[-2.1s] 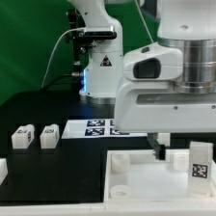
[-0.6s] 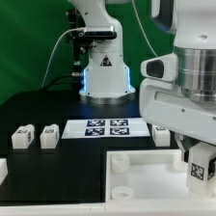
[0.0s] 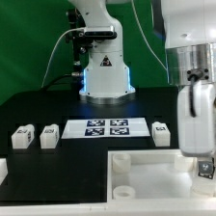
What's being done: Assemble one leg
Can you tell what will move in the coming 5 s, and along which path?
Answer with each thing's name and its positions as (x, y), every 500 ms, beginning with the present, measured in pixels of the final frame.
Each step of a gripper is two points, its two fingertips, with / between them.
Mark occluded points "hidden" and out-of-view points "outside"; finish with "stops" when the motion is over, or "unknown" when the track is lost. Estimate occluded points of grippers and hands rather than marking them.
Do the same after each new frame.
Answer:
gripper: (209, 162)/(208, 169) (207, 159)/(208, 174) (190, 159)/outside (183, 165)/outside (192, 165)/(209, 171) (205, 164)/(205, 172) (208, 162)/(204, 173) (196, 160)/(214, 176) (190, 163)/outside (194, 169)/(214, 176) (196, 166)/(199, 176)

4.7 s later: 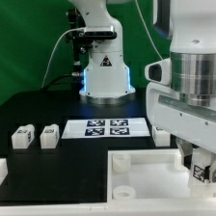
white table leg with tags: (204, 171) (204, 171) (204, 171) (204, 171) (204, 171) (204, 171) (198, 171) (193, 172) (199, 172) stops
white square tabletop: (164, 175) (164, 175) (164, 176) (164, 176) (164, 176) (164, 176) (160, 176) (156, 176) (161, 175) stops
gripper: (193, 168)/(209, 177) (199, 165)/(197, 174) (197, 164)/(196, 173) (196, 158)/(214, 176) (183, 159)/outside (171, 165)/outside (184, 166)/(205, 171) (178, 166)/(191, 172) (188, 163)/(190, 170) (191, 162)/(188, 169) (189, 158)/(185, 173)

